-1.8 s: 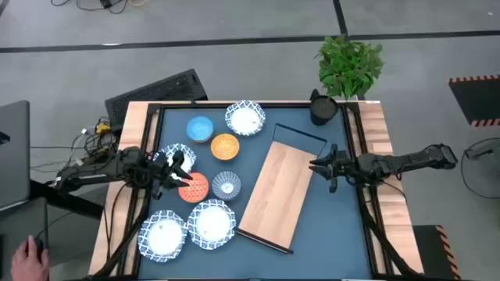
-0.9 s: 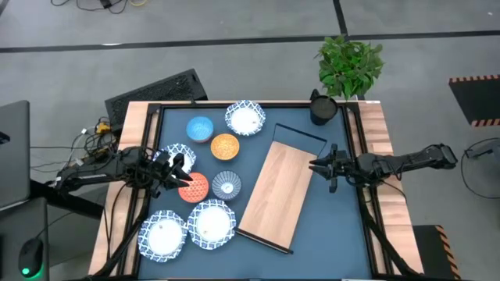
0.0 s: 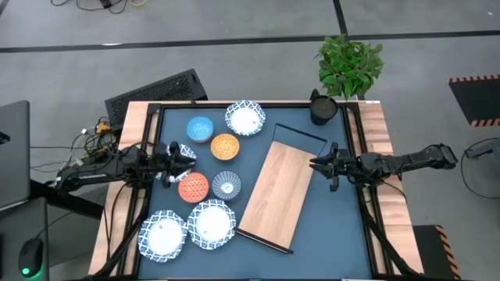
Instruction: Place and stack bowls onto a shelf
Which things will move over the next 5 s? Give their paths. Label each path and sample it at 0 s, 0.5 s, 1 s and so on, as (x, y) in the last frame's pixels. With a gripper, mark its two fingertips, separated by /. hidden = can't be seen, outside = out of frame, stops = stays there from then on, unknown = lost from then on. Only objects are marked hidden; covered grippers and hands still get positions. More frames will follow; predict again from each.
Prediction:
light blue bowl: (200, 130) (200, 130) (200, 130) (200, 130) (200, 130) (200, 130) (200, 130) (201, 130) (202, 128) (204, 122) (221, 128)
robot's left gripper: (196, 160)/(195, 165) (196, 158)/(196, 162) (192, 150)/(192, 154) (189, 128)/(193, 137) (185, 107)/(194, 114) (187, 111)/(195, 116) (189, 123)/(196, 128) (193, 123)/(193, 124) (193, 122)/(193, 122) (193, 114)/(193, 114) (214, 115)/(214, 115)

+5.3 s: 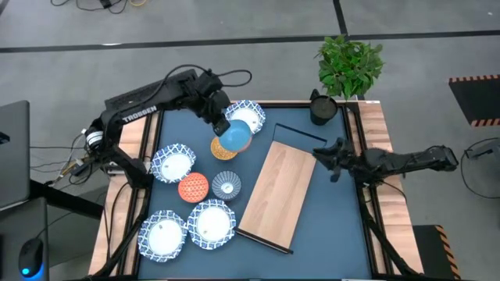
light blue bowl: (236, 137) (246, 140) (258, 146) (273, 156) (279, 161) (281, 163) (282, 165) stops
robot's left gripper: (229, 125)/(229, 125) (238, 124)/(238, 124) (255, 139)/(255, 139) (269, 146)/(269, 146) (273, 150)/(273, 150) (277, 150)/(279, 154) (259, 143)/(259, 149) (251, 160)/(251, 160) (257, 162)/(257, 162) (266, 163)/(266, 163) (276, 153)/(276, 153)
robot's right gripper: (314, 152)/(315, 148) (345, 120)/(346, 116) (346, 117)/(348, 113) (345, 118)/(347, 115) (343, 121)/(345, 118) (342, 123)/(344, 119) stops

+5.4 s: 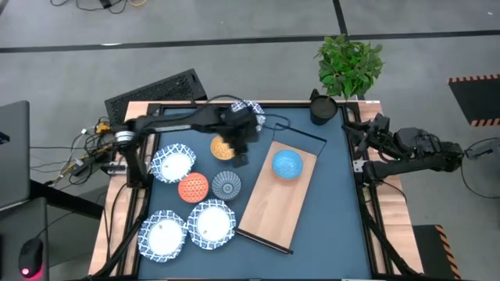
grey striped bowl: (227, 185) (227, 185) (227, 185) (227, 185) (227, 185) (225, 185) (223, 182) (234, 171) (255, 156) (275, 148) (287, 150)
robot's left gripper: (243, 153)/(243, 153) (208, 165)/(209, 168) (219, 156)/(221, 165) (218, 163)/(220, 170) (219, 168)/(220, 176) (217, 175)/(218, 179) (220, 173)/(220, 173) (237, 153)/(237, 153) (257, 140)/(257, 140) (274, 139)/(274, 139) (282, 144)/(282, 145)

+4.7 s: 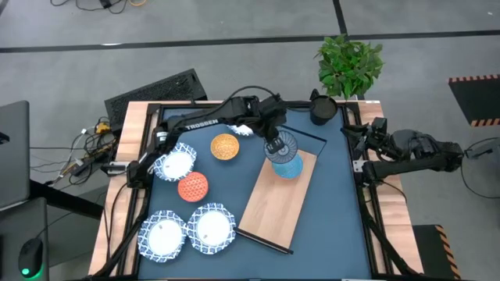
grey striped bowl: (281, 147) (290, 152) (293, 149) (291, 150) (289, 152) (287, 154) (287, 163) stops
robot's left gripper: (277, 136)/(277, 137) (285, 144)/(286, 145) (284, 144)/(285, 144) (277, 142)/(277, 142) (275, 148)/(275, 149) (276, 149)/(277, 149) (275, 160)/(276, 160) (278, 158)/(278, 158) (277, 159)/(277, 160) (273, 158)/(274, 158) (274, 155)/(275, 155)

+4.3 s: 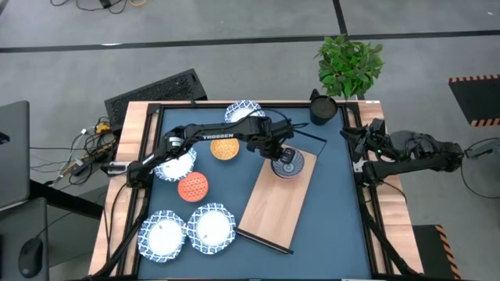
robot's left gripper: (275, 158)/(276, 158) (274, 151)/(274, 151) (272, 156)/(272, 157) (271, 155)/(274, 157) (268, 154)/(275, 159) (265, 156)/(272, 161) (257, 144)/(264, 150) (270, 149)/(270, 150) (270, 153)/(270, 153) stops

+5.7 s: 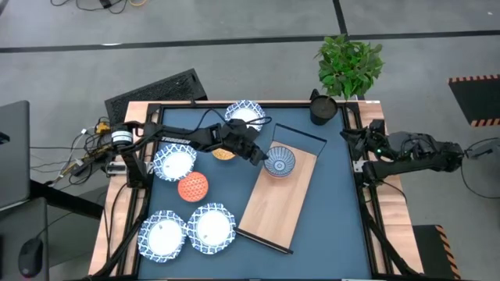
robot's left gripper: (268, 157)/(268, 157) (272, 161)/(272, 161) (257, 148)/(257, 148) (240, 146)/(240, 146) (239, 145)/(239, 145) (238, 146)/(238, 146) (238, 146)/(238, 146) (238, 146)/(238, 146) (238, 145)/(238, 145) (241, 145)/(241, 145) (250, 147)/(250, 147)
robot's right gripper: (339, 133)/(342, 130) (338, 133)/(340, 130) (304, 148)/(306, 145) (291, 157)/(291, 157) (289, 162)/(289, 162) (288, 164)/(289, 163) (289, 164)/(289, 164) (288, 152)/(289, 152) (287, 148)/(288, 147) stops

